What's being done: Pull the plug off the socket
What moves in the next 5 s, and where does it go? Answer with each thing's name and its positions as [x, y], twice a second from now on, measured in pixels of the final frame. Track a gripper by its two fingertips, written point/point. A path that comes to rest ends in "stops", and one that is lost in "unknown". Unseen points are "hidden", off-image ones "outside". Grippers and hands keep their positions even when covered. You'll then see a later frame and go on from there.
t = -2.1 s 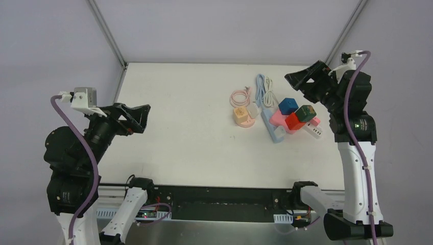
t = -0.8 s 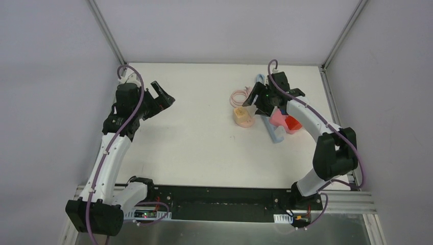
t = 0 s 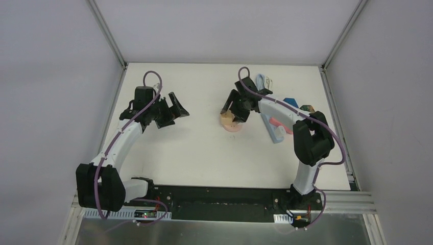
white charger plug: [239, 115] [239, 116] [240, 118] [239, 118] [238, 118] [238, 118] [238, 118] [238, 118] [237, 118] [238, 115] [238, 104]
robot's left gripper: [175, 120]/[189, 112] [202, 117]/[215, 110] [218, 115]/[231, 110] [217, 119]/[227, 115] [217, 118]/[228, 114] [217, 115]/[228, 111] [216, 116]/[225, 113] [214, 116]/[224, 113] [218, 118]/[227, 115] stops
robot's right gripper: [223, 112]/[234, 119] [236, 103]/[249, 110] [240, 112]/[245, 115] [237, 116]/[243, 118] [237, 118]/[239, 119] [234, 118]/[241, 120] [236, 118]/[238, 119] [237, 117]/[239, 118] [236, 118]/[239, 119] [235, 113]/[237, 114] [238, 105]/[241, 106]

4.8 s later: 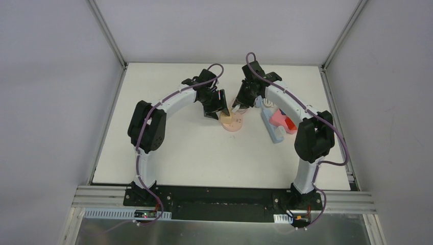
white charger plug: [237, 107] [239, 99] [193, 139] [189, 156] stops
robot's left gripper: [217, 118]/[227, 115] [207, 108]/[222, 104] [150, 115]/[166, 107] [126, 127]/[141, 115] [143, 119]/[160, 111] [186, 111]/[202, 111] [214, 107]/[231, 109] [216, 109]/[233, 111] [218, 113]/[231, 115] [217, 117]/[231, 119] [219, 119]/[230, 120]
robot's right gripper: [235, 106]/[237, 107] [240, 98]/[242, 99] [190, 138]/[192, 138] [186, 158]/[192, 156] [190, 143]/[202, 140] [225, 108]/[237, 112] [235, 117]/[245, 124] [239, 120]/[246, 125] [237, 123]/[241, 126] stops

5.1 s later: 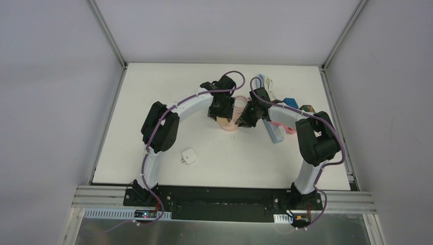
robot's left gripper: [219, 119]/[230, 120] [217, 109]/[230, 110] [216, 111]/[229, 113] [218, 114]/[228, 115] [219, 115]/[229, 116] [219, 115]/[229, 117] [217, 115]/[228, 116] stops

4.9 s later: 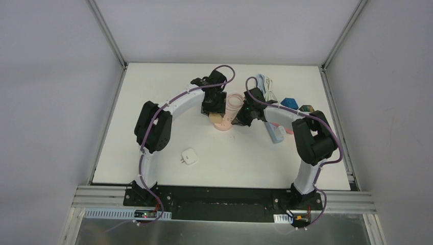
round pink socket: [223, 121] [223, 122] [222, 122] [221, 123] [220, 123] [219, 124] [217, 125] [216, 125] [213, 123] stops
beige cube adapter: [216, 116] [216, 117] [215, 117] [213, 119] [214, 119] [211, 120] [211, 120] [211, 120] [196, 125] [181, 136] [172, 142]
robot's left gripper: [214, 116]/[225, 116] [215, 117]/[226, 118] [214, 117]/[225, 117] [213, 119]/[223, 119] [212, 120]/[223, 120] [211, 121]/[221, 119] [208, 121]/[219, 121] [209, 120]/[220, 121] [194, 119]/[205, 118] [178, 145]/[188, 140] [169, 146]/[182, 136]
robot's right gripper: [233, 123]/[233, 123] [229, 122]/[233, 125] [229, 123]/[233, 125] [227, 125]/[231, 127] [227, 125]/[231, 127] [227, 125]/[230, 127] [224, 126]/[227, 128] [224, 126]/[227, 128] [221, 124]/[223, 125] stops

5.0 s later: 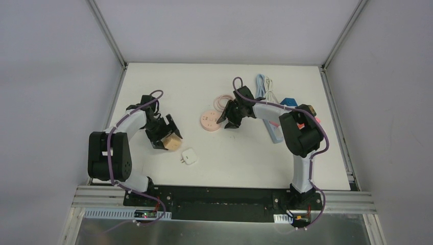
round pink socket: [211, 121] [207, 118] [200, 112] stops
light blue power strip: [273, 126] [273, 126] [273, 126] [273, 126] [273, 126] [271, 125] [256, 125] [254, 125] [254, 125] [250, 124] [237, 122]
pink triangular socket: [284, 120] [284, 120] [284, 120] [284, 120] [284, 120] [282, 120] [270, 125] [268, 125] [268, 125] [263, 124] [250, 122]
red cube adapter: [294, 122] [294, 122] [294, 122] [294, 122] [294, 122] [294, 122] [277, 130] [275, 129] [275, 129] [270, 128] [255, 127]
blue cube adapter: [288, 106] [288, 106] [288, 106] [288, 106] [288, 106] [288, 106] hidden [278, 112] [278, 112] [273, 112] [260, 110]
dark green cube adapter: [306, 114] [306, 114] [306, 114] [306, 114] hidden hidden [288, 125] [286, 125] [286, 125] [280, 124] [265, 123]
robot's left gripper: [169, 146]/[181, 136] [151, 133]/[168, 124] [156, 125]/[173, 116] [163, 113]/[179, 105] [165, 112]/[180, 103] [167, 113]/[181, 104] [172, 114]/[186, 106] [180, 117]/[195, 109] [184, 116]/[198, 108] [184, 115]/[199, 108] [199, 122]/[214, 115]
robot's right gripper: [219, 123]/[225, 127] [214, 120]/[218, 123] [207, 109]/[219, 114] [272, 96]/[289, 105] [281, 123]/[297, 133] [275, 127]/[285, 132] [252, 131]/[259, 133] [252, 108]/[270, 116] [285, 112]/[303, 125] [278, 120]/[290, 128] [257, 124]/[267, 129]

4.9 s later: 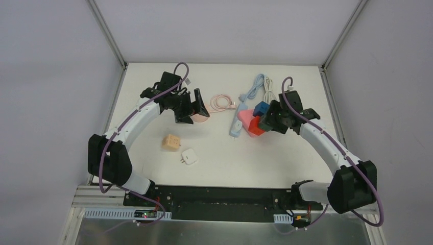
light blue power strip: [239, 121] [230, 125] [230, 125] [230, 125] [230, 125] [229, 125] stops
pink triangular socket: [252, 122] [242, 125] [244, 125] [244, 125] [243, 126] [243, 126] [244, 127] [244, 128] [244, 129] [241, 129] [239, 129]
red cube adapter: [257, 127] [248, 130] [248, 130] [248, 130] [247, 130] [247, 131] [248, 131] [248, 133] [248, 133] [246, 134] [244, 134]
blue cube adapter: [262, 110] [253, 113] [254, 113] [254, 113] [253, 114] [253, 114] [253, 115] [254, 116] stops
dark green cube adapter: [267, 122] [257, 126] [258, 126] [257, 126] [256, 126] [256, 127] [256, 127] [262, 117] [274, 118] [278, 132] [279, 144]
robot's left gripper: [194, 121]/[209, 114] [225, 121]/[239, 117] [243, 123]/[252, 120] [244, 125]/[249, 125] [241, 127]/[245, 127] [241, 127]/[243, 127] [241, 129]/[244, 129] [242, 129]/[244, 129] [241, 129]/[244, 129] [233, 126]/[244, 127] [221, 115]/[233, 116]
robot's right gripper: [261, 122]/[272, 128] [252, 125]/[268, 133] [255, 121]/[266, 127] [253, 123]/[263, 129] [252, 123]/[262, 129] [251, 124]/[262, 128] [251, 126]/[262, 130] [256, 113]/[266, 118] [270, 112]/[281, 118] [272, 137]/[281, 145] [276, 138]/[288, 151]

